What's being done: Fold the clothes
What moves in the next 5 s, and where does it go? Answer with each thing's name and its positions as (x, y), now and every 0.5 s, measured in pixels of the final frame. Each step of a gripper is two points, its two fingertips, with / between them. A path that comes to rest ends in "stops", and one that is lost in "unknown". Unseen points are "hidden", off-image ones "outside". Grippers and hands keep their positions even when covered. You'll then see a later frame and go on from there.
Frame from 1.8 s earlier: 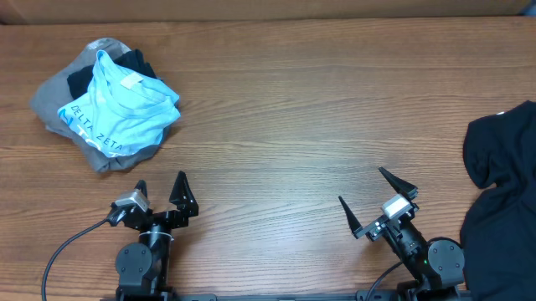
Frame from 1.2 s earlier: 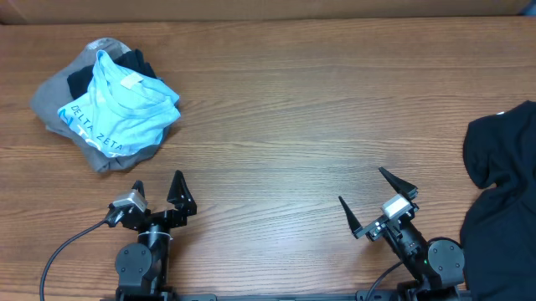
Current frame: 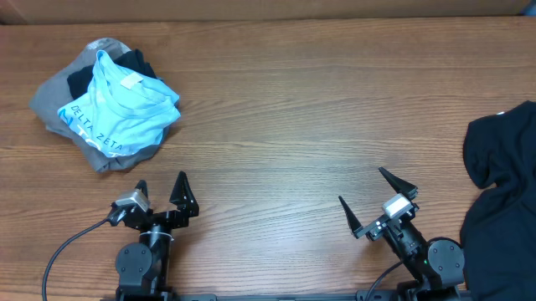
black t-shirt: (518, 219) (518, 219) (518, 219) (518, 219) (518, 219) (517, 218) (501, 205) (427, 194) (410, 192) stops
robot's left gripper: (143, 182)/(179, 172) (148, 182)/(187, 176) (136, 160)/(181, 147) (147, 129)/(193, 118) (154, 132)/(198, 120) (155, 132)/(198, 120) (154, 129)/(198, 117) (107, 107)/(163, 96) (134, 103)/(189, 99) (254, 108)/(293, 122) (273, 134)/(292, 143)
robot's right gripper: (340, 197)/(379, 170) (346, 197)/(381, 175) (357, 171)/(397, 167) (392, 124)/(430, 145) (461, 129)/(481, 156) (463, 146)/(473, 160) (424, 140)/(424, 140) (257, 167)/(277, 164) (309, 128)/(339, 133) (414, 90)/(443, 114) (407, 110)/(440, 136)

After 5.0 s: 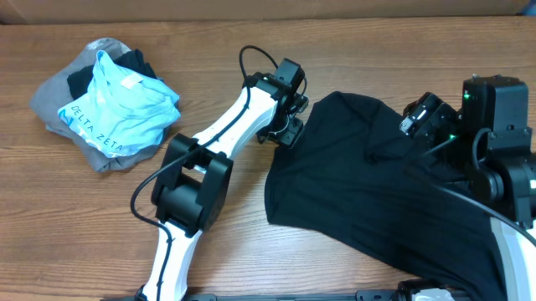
black t-shirt: (410, 192) (410, 192) (352, 174) (352, 174) (352, 174) (352, 174) (364, 166) (385, 153) (385, 149) (367, 143) (350, 138)
robot's left gripper: (273, 134)/(292, 143) (276, 141)/(276, 141) (184, 119)/(185, 119) (175, 90)/(198, 89) (198, 89)/(224, 91) (198, 89)/(226, 92) (197, 89)/(228, 92) (197, 91)/(231, 94) (245, 78)/(273, 89) (268, 102)/(283, 108) (225, 101)/(225, 101)
robot's right gripper: (407, 110)/(440, 136) (406, 111)/(440, 137) (394, 119)/(426, 142) (458, 150)/(480, 177) (499, 160)/(514, 189) (495, 168)/(506, 190) (495, 169)/(495, 169) outside (525, 48)/outside (456, 58)/(478, 85) (449, 78)/(477, 107)

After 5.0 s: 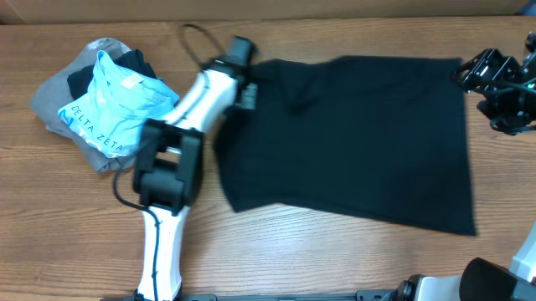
black t-shirt: (350, 138) (320, 131) (309, 128) (309, 129) (310, 130) (313, 132) (317, 134) (317, 134) (317, 134) (317, 133) (316, 129)
robot's left gripper: (225, 101)/(225, 101) (188, 76)/(203, 74) (139, 82)/(173, 79) (159, 133)/(189, 130) (171, 164)/(200, 160) (181, 162)/(212, 156) (204, 169)/(228, 166) (207, 170)/(225, 168) (215, 172)/(215, 172) (214, 154)/(214, 154) (213, 153)/(213, 153)
robot's right gripper: (449, 78)/(477, 107) (440, 102)/(466, 128) (430, 143)/(460, 170) (411, 205)/(426, 226) (417, 211)/(417, 211) (429, 220)/(429, 220) (430, 219)/(430, 219) (430, 219)/(430, 219) (430, 219)/(430, 219) (430, 218)/(430, 219) (421, 194)/(421, 195)

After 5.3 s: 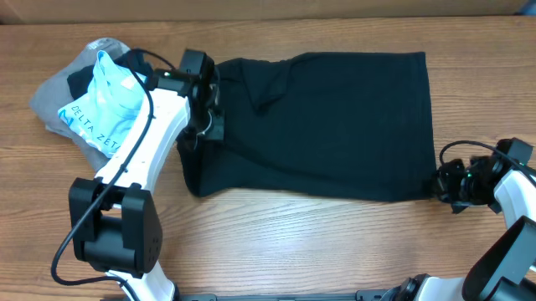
robot's left gripper: (209, 138)/(209, 138) (201, 121)/(201, 121) (195, 120)/(202, 120) (185, 138)/(213, 139) (198, 154)/(221, 154) (198, 138)/(219, 137) (207, 144)/(211, 144) (208, 128)/(208, 128) (213, 111)/(213, 111) (201, 101)/(226, 100) (194, 120)/(220, 120)
robot's right gripper: (424, 181)/(424, 181) (434, 151)/(434, 151) (425, 133)/(429, 143) (421, 152)/(434, 181) (419, 160)/(432, 183) (420, 162)/(432, 185) (419, 163)/(432, 186) (419, 163)/(432, 186) (420, 163)/(433, 186) (418, 161)/(434, 190) (417, 161)/(434, 191)

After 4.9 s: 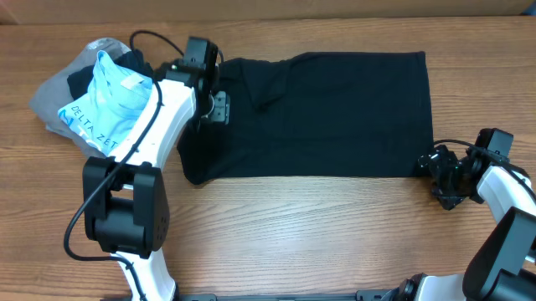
black t-shirt: (311, 118) (311, 118) (311, 118) (311, 118) (310, 117) (310, 117) (310, 117) (307, 117) (304, 117) (304, 118) (319, 133)
robot's left gripper: (194, 117)/(220, 117) (201, 119)/(223, 117) (215, 122)/(216, 122) (216, 103)/(217, 103) (199, 122)/(225, 120) (192, 155)/(211, 154) (201, 166)/(210, 166) (197, 160)/(197, 160) (188, 152)/(190, 151) (188, 151)/(190, 151) (189, 145)/(189, 145)
robot's right gripper: (417, 161)/(434, 191) (417, 161)/(434, 191) (418, 161)/(434, 191) (418, 161)/(435, 191) (418, 165)/(436, 194) (418, 163)/(435, 193) (416, 161)/(434, 191) (420, 161)/(433, 182) (420, 168)/(423, 173) (413, 176)/(414, 177) (433, 200)/(433, 200)

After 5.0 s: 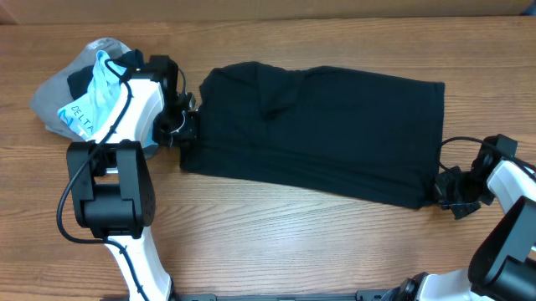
black t-shirt: (319, 133) (327, 138) (327, 138) (327, 138) (327, 138) (327, 136) (332, 150) (334, 157) stops
robot's left gripper: (189, 145)/(189, 145) (174, 151)/(195, 150) (175, 151)/(196, 149) (182, 156)/(206, 155) (184, 166)/(204, 164) (195, 166)/(197, 165) (195, 190)/(195, 190) (181, 205)/(195, 203) (218, 140)/(239, 143) (272, 118)/(294, 129) (280, 129)/(280, 129)
robot's right gripper: (433, 200)/(433, 200) (438, 186)/(445, 197) (481, 69)/(493, 87) (430, 167)/(446, 193) (424, 184)/(435, 208) (429, 198)/(429, 198) (441, 221)/(441, 222) (451, 208)/(459, 224) (450, 149)/(459, 170) (443, 139)/(452, 160) (453, 127)/(464, 148)

